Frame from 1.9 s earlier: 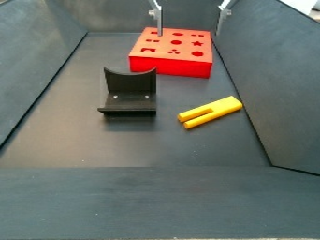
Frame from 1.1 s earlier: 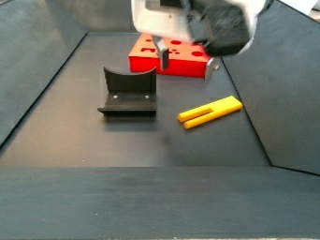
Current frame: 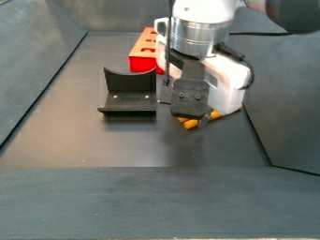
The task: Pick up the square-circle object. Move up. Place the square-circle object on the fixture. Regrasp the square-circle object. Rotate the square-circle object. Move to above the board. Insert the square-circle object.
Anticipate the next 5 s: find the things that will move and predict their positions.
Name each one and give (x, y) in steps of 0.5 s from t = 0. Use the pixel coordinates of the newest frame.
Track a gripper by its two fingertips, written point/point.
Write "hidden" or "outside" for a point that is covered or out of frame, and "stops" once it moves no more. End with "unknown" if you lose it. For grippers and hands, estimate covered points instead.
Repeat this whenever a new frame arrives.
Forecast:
yellow two-pronged square-circle peg: (211, 111) (211, 111) (211, 112) (212, 113) (214, 111) (216, 95) (221, 76) (218, 53) (200, 37) (181, 22) (163, 20)
gripper: (176, 103)/(200, 123) (185, 110)/(207, 132) (190, 116)/(200, 126) (190, 116)/(201, 126) (190, 115)/(202, 125) (195, 99)/(207, 109) (197, 80)/(210, 89) (202, 51)/(218, 60) (189, 36)/(205, 43) (166, 29)/(182, 33) (153, 29)/(170, 31)

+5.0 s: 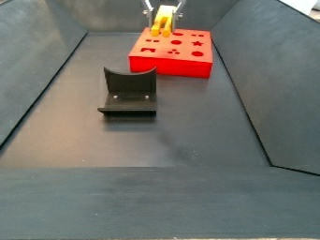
yellow two-pronged square-circle peg: (163, 20) (148, 15) (134, 14) (133, 35) (131, 56) (130, 74) stops
gripper: (153, 29)/(170, 31) (138, 28)/(156, 28) (124, 32)/(145, 31) (119, 42)/(139, 41) (122, 75)/(140, 75) (122, 97)/(138, 97) (110, 95)/(146, 94) (105, 70)/(144, 69) (112, 59)/(153, 58) (135, 58)/(177, 59) (160, 57)/(199, 61)

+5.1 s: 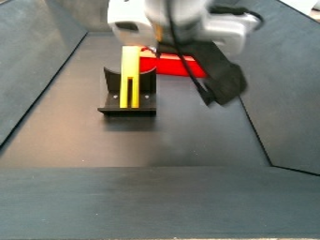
yellow two-pronged square-circle peg: (130, 76) (130, 76) (130, 76) (130, 76) (130, 76) (130, 76) (130, 76) (130, 76) (130, 75) (128, 71) (142, 58)
gripper: (161, 56)/(199, 60) (166, 47)/(196, 54) (169, 48)/(191, 56) (172, 50)/(186, 56) (175, 53)/(180, 54) (166, 53)/(167, 54) (154, 53)/(152, 54) (144, 54)/(140, 54) (136, 54)/(131, 54) (130, 54)/(126, 54) (142, 42)/(141, 40)

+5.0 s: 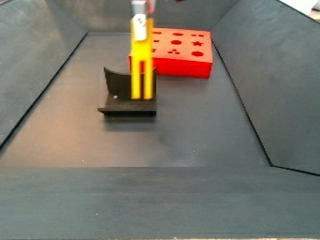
yellow two-pronged square-circle peg: (142, 58) (168, 34) (197, 23) (204, 23) (204, 24) (204, 24) (205, 24) (205, 24) (206, 27) (201, 54) (199, 66)
gripper: (142, 42)/(141, 40) (169, 14)/(170, 10) (203, 0)/outside outside outside outside outside outside (219, 5)/(198, 5) (211, 40)/(193, 40) (208, 55)/(190, 55)

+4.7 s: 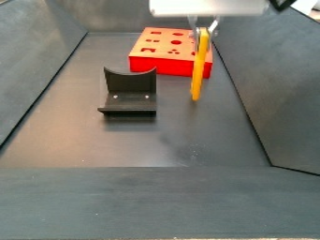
gripper: (209, 52)/(191, 52) (207, 55)/(190, 56) (208, 55)/(190, 56) (219, 48)/(180, 47) (227, 21)/(184, 21) (223, 23)/(187, 28) (218, 21)/(192, 31) (210, 20)/(200, 33) (203, 19)/(208, 34) (197, 19)/(216, 34) (191, 20)/(222, 33)

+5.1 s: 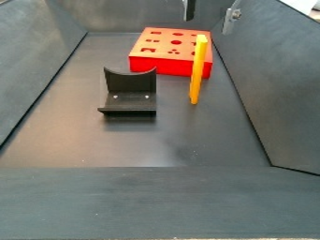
yellow two-pronged square-circle peg: (198, 69) (198, 69) (198, 69) (198, 69) (199, 69) (196, 57) (191, 33) (188, 13) (187, 1) hidden hidden
gripper: (190, 20)/(223, 32) (186, 22)/(227, 30) (184, 24)/(228, 28) (185, 29)/(227, 29) (182, 56)/(221, 56) (188, 45)/(206, 47) (184, 13)/(205, 15) outside outside outside outside

